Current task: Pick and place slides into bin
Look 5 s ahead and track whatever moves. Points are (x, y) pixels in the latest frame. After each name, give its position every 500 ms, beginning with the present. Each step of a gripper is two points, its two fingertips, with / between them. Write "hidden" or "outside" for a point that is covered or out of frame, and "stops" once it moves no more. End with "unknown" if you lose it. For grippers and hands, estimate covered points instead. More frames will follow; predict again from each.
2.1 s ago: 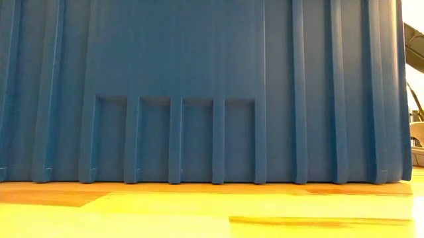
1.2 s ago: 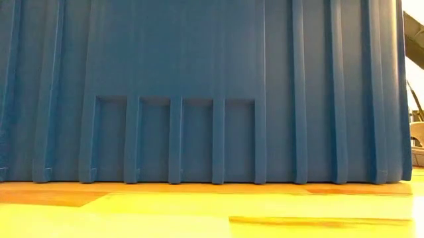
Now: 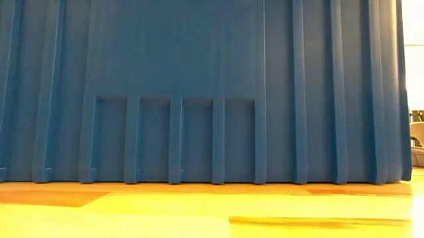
black robot gripper: outside outside outside outside outside outside outside (412, 116)/(384, 99) (412, 125)/(384, 108) (412, 141)/(383, 122) (401, 147)/(381, 127)

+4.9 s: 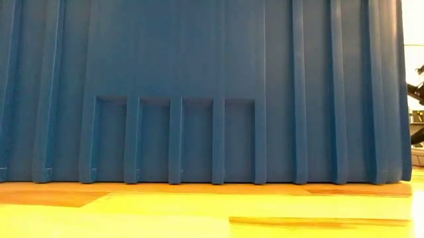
black robot gripper: (401, 147)/(380, 127) (400, 145)/(383, 129) (397, 143)/(390, 136) (390, 140)/(386, 134) (380, 131)/(376, 126) outside outside outside outside outside outside

